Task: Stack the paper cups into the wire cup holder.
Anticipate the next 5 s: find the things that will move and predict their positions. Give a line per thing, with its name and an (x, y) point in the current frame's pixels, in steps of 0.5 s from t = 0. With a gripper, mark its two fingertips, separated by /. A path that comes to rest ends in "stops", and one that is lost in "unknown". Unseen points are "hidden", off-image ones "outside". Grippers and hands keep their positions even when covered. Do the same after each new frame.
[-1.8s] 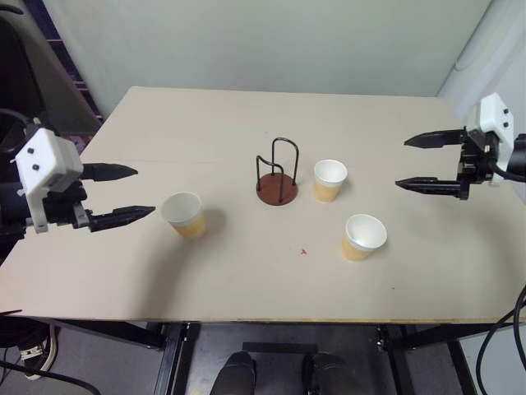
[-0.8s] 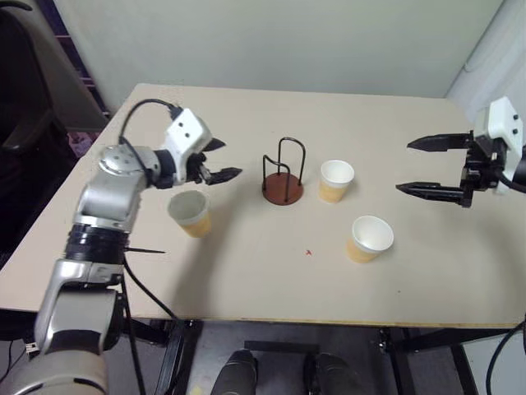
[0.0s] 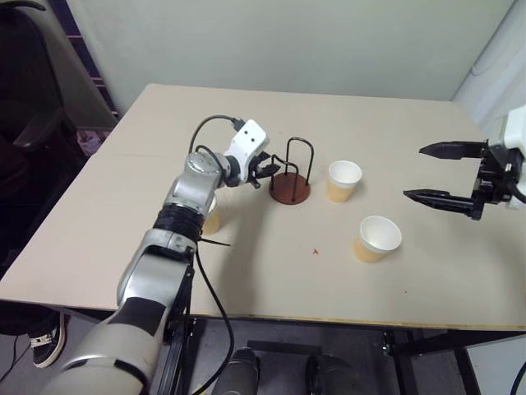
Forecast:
wire cup holder with wooden base: (291, 177) (292, 191) (327, 251) (323, 253) (319, 252) (316, 252) (309, 252) (307, 252) stops
tan and white paper cup: (377, 239) (380, 241) (381, 239) (381, 239) (376, 238) (373, 238) (378, 174) (355, 168) (322, 203) (311, 215) (303, 224)
tan and white paper cup: (344, 181) (345, 181) (346, 181) (346, 181) (341, 181) (338, 180) (331, 180) (327, 179) stops
tan and white paper cup: (200, 211) (201, 213) (202, 214) (202, 214) (197, 215) (193, 216) (187, 218) (184, 220) stops
left gripper: (271, 156)/(280, 167) (274, 168)/(277, 174) (312, 221)/(313, 227) (311, 216)/(311, 235) (276, 202)/(278, 231) (234, 187)/(238, 226) (217, 194)/(223, 234) (210, 197)/(216, 237) (212, 190)/(221, 229) (218, 183)/(229, 219) (227, 187)/(236, 223)
right gripper: (418, 151)/(403, 193) (418, 151)/(403, 194) (408, 160)/(396, 201) (399, 188)/(393, 231) (378, 212)/(377, 252) (366, 236)/(365, 264) (385, 176)/(372, 196) (367, 173)/(351, 189) (333, 184)/(328, 212) (328, 165)/(335, 211) (322, 155)/(329, 201)

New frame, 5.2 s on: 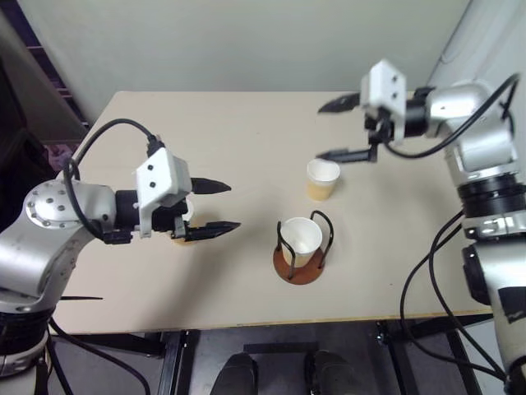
tan and white paper cup: (322, 179) (327, 179) (328, 178) (335, 163) (315, 205) (299, 237) (296, 236) (300, 236) (301, 235) (298, 235) (306, 238)
tan and white paper cup: (177, 221) (181, 220) (181, 220) (177, 221) (173, 221) (173, 221) (170, 221) (180, 216) (215, 206) (297, 194) (304, 215)
left gripper: (232, 188)/(241, 224) (229, 188)/(240, 223) (228, 190)/(239, 226) (233, 192)/(242, 228) (236, 195)/(244, 231) (223, 195)/(230, 231) (167, 206)/(173, 238) (183, 211)/(189, 233) (214, 213)/(223, 223) (289, 201)/(297, 218) (300, 218)/(294, 236)
right gripper: (317, 111)/(315, 156) (321, 158)/(319, 185) (321, 179)/(317, 188) (353, 162)/(342, 177) (324, 204)/(319, 220) (306, 189)/(319, 235) (279, 137)/(275, 181) (281, 157)/(281, 201) (314, 173)/(318, 221) (384, 183)/(386, 230) (384, 184)/(382, 229)

